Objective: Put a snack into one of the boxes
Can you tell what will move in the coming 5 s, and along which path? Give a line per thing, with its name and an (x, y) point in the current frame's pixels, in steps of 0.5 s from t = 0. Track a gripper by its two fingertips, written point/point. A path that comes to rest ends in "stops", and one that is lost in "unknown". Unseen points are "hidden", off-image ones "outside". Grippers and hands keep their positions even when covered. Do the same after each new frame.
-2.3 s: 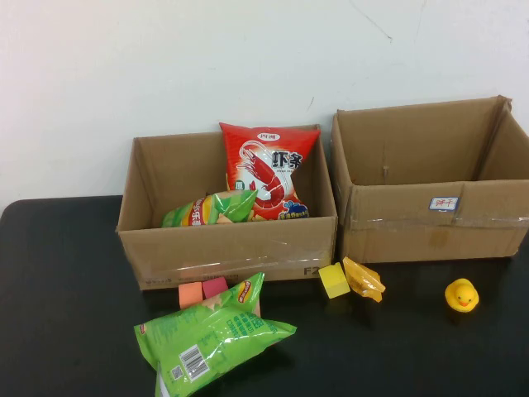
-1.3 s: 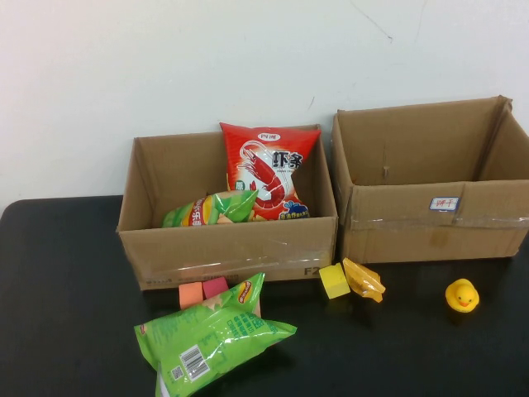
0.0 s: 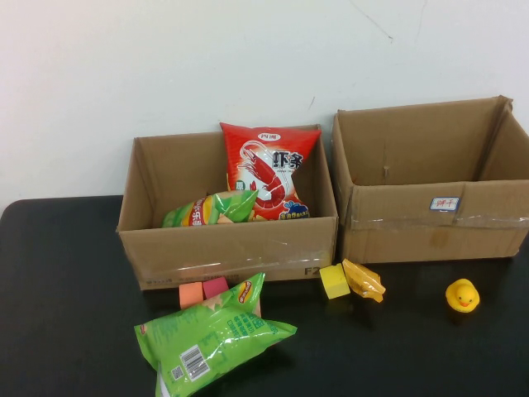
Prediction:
robot's left gripper: outside outside outside (14, 375)/(14, 375) (119, 340)/(119, 340) (230, 335)/(231, 335) (249, 341)/(278, 389) (258, 353)/(272, 380) (236, 344)/(236, 344) (211, 331)/(239, 367) (208, 337)/(233, 374)

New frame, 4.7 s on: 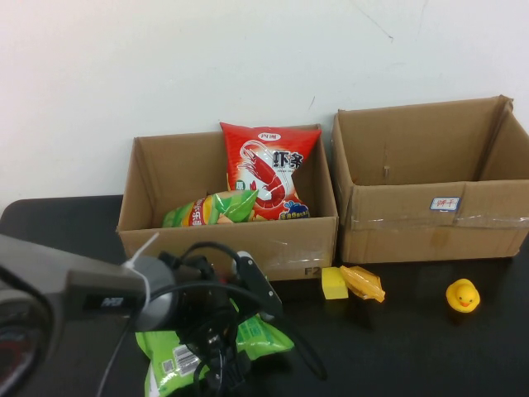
green chip bag: (207, 342) (205, 337) (224, 326) (258, 165) (216, 148) (180, 188) stops
small yellow-orange snack packet: (363, 283) (363, 283) (363, 283) (363, 283) (363, 283) (363, 283) (364, 284) (364, 284) (364, 286) (365, 289) (373, 273)
robot's left gripper: (210, 329)/(239, 372) (209, 342)/(221, 360) (224, 325)/(236, 339) (249, 157)/(261, 175) (205, 145)/(220, 164) (199, 145)/(211, 152) (234, 105)/(234, 105) (146, 276)/(146, 276) (109, 342)/(109, 342) (102, 334)/(102, 334) (102, 336)/(103, 336)
robot's right gripper: outside outside outside outside outside outside outside (477, 395)/(505, 355) (402, 359)/(424, 326) (351, 312)/(371, 284) (375, 300)/(382, 289)

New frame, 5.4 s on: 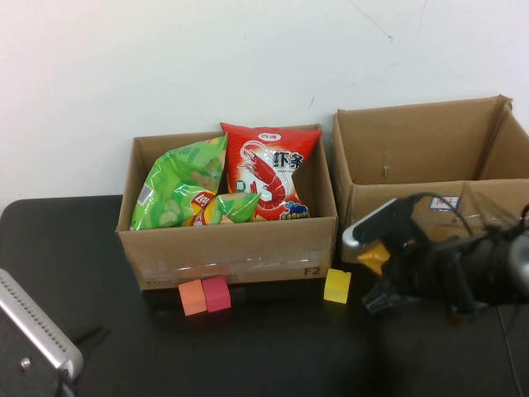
small yellow-orange snack packet: (379, 260) (362, 182) (376, 171) hidden hidden hidden hidden hidden hidden hidden hidden
robot's left gripper: (104, 332)/(104, 332) (109, 320)/(109, 320) (110, 321)/(110, 321) (110, 322)/(110, 322) (110, 322)/(110, 322) (109, 323)/(109, 323) (104, 326)/(104, 326) (79, 323)/(79, 323) (76, 321)/(76, 321) (77, 323)/(77, 323) outside
robot's right gripper: (389, 276)/(390, 276) (373, 199)/(374, 199) (403, 103)/(429, 94) (366, 67)/(400, 53) (333, 227)/(333, 227) outside outside outside outside stops

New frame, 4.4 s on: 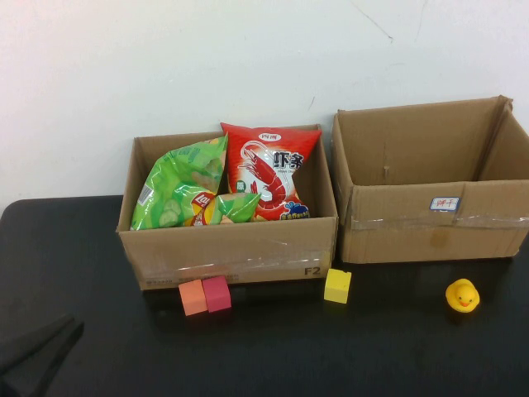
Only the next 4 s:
robot's left gripper: (76, 322)/(76, 322) outside outside outside stops

